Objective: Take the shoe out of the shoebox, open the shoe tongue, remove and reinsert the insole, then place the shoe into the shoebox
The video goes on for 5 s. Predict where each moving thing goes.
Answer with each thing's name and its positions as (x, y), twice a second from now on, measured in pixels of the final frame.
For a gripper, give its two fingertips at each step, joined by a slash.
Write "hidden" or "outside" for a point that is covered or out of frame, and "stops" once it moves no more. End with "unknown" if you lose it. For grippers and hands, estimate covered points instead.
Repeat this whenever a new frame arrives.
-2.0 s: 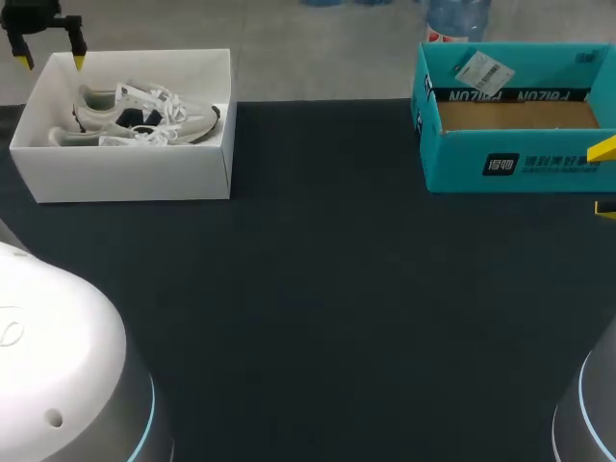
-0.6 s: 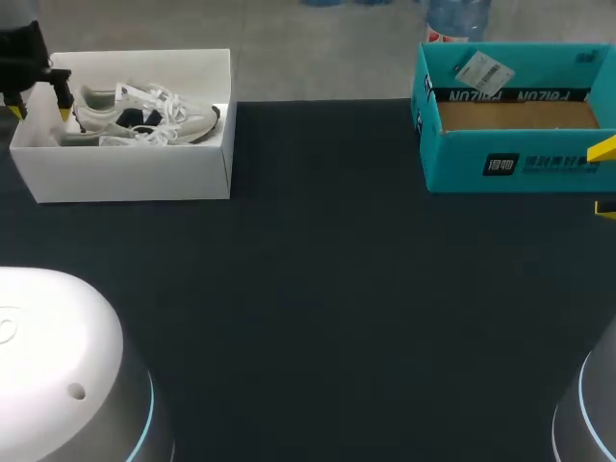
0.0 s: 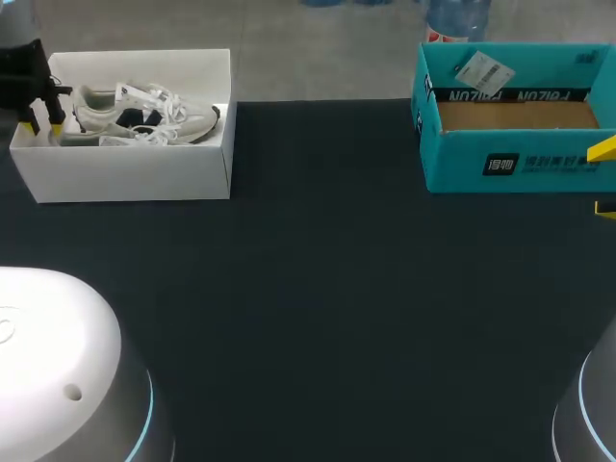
white and black sneaker: (121, 146) (121, 146) (121, 146) (121, 146) (117, 128) (113, 110) (102, 75) (97, 64) (100, 64) (105, 67) (114, 83)
robot's left gripper: (57, 135)/(39, 134) (62, 142)/(43, 141) (66, 148)/(47, 147) (69, 157)/(53, 155) (63, 155)/(57, 155) (46, 124)/(39, 123) (27, 84)/(20, 84) (21, 73)/(13, 72) (21, 73)/(14, 73) (30, 77)/(23, 76) (31, 97)/(23, 96)

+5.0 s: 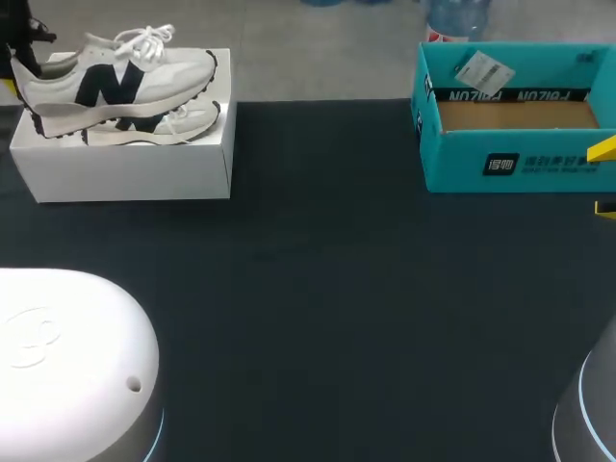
white and black sneaker: (114, 83) (132, 107) (179, 138) (231, 172) (283, 198) (322, 211) (321, 235) (323, 258) (327, 276) (324, 286) (324, 286)
robot's left gripper: (31, 97)/(23, 96) (48, 121)/(39, 120) (87, 151)/(78, 150) (138, 182)/(128, 181) (183, 206)/(174, 204) (223, 220)/(214, 218) (228, 246)/(219, 244) (238, 265)/(230, 264) (243, 281)/(235, 280) (252, 288)/(232, 284) (267, 273)/(214, 273)

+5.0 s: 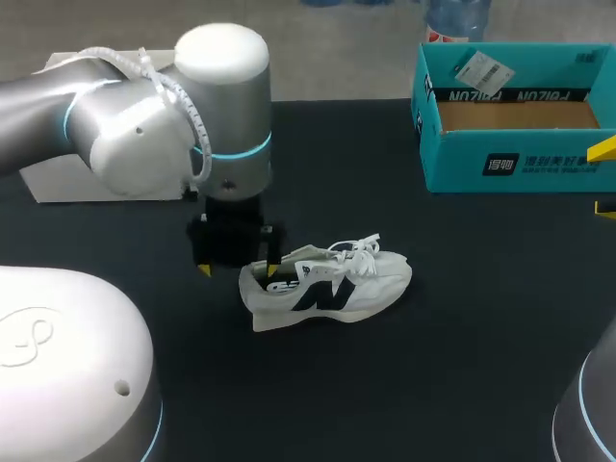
robot's left gripper: (267, 273)/(214, 273) (256, 242)/(205, 260) (246, 241)/(197, 263) (236, 226)/(193, 260) (226, 220)/(195, 260) (207, 229)/(188, 265) (195, 249)/(182, 290) (195, 250)/(184, 292) (196, 253)/(186, 296) (204, 263)/(200, 303) (220, 273)/(225, 311)

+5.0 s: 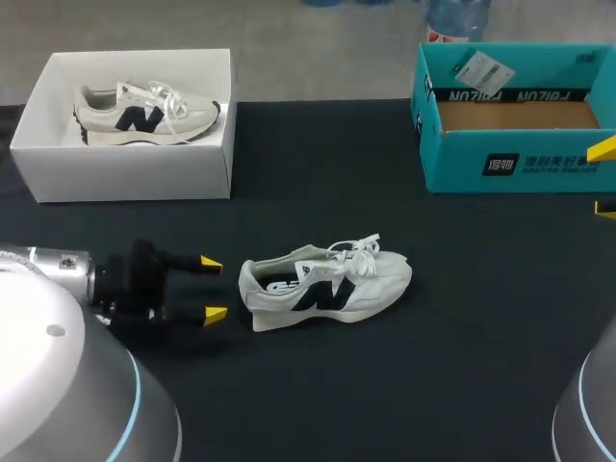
robot's left gripper: (220, 273)/(225, 311) (242, 279)/(250, 318) (256, 280)/(265, 318) (264, 283)/(272, 316) (263, 284)/(266, 318) (259, 282)/(257, 317) (256, 280)/(253, 315) stops
robot's right gripper: (586, 160)/(594, 206) (586, 160)/(594, 206) (586, 160)/(594, 206) (586, 160)/(594, 206) (586, 160)/(594, 206) (586, 160)/(594, 206) (586, 160)/(594, 206) (586, 160)/(594, 206) (586, 160)/(594, 206) (496, 166)/(525, 205) (434, 179)/(473, 215)

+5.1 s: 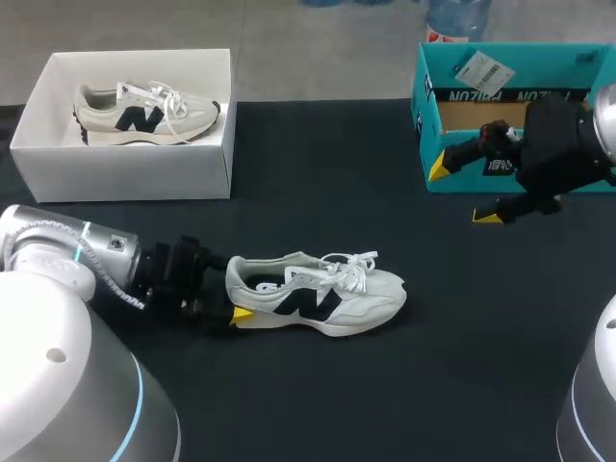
robot's right gripper: (432, 178)/(472, 214) (412, 188)/(456, 218) (355, 209)/(408, 230) (299, 224)/(355, 236) (279, 231)/(336, 240) (277, 243)/(333, 241) (269, 270)/(321, 264) (281, 279)/(331, 271) (285, 284)/(334, 273) (296, 275)/(332, 267) (312, 262)/(314, 262)

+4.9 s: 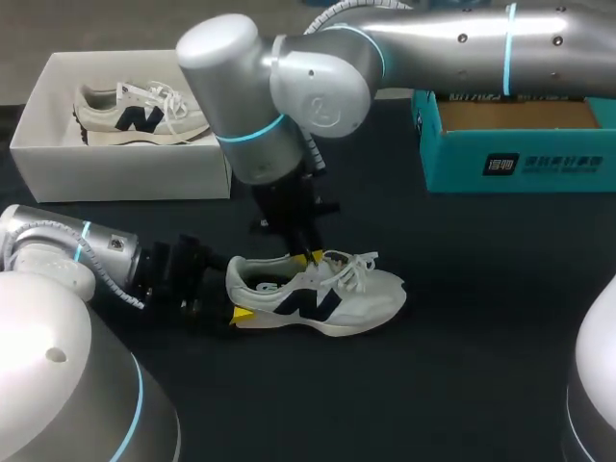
robot's right gripper: (309, 265)/(316, 263) (318, 257)/(319, 256) (343, 262)/(345, 262) (377, 269)/(379, 269) (397, 278)/(398, 278) (406, 289)/(407, 289) (406, 289)/(425, 287) (375, 271)/(428, 266) (359, 248)/(413, 238) (332, 240)/(376, 212) (332, 238)/(372, 207)

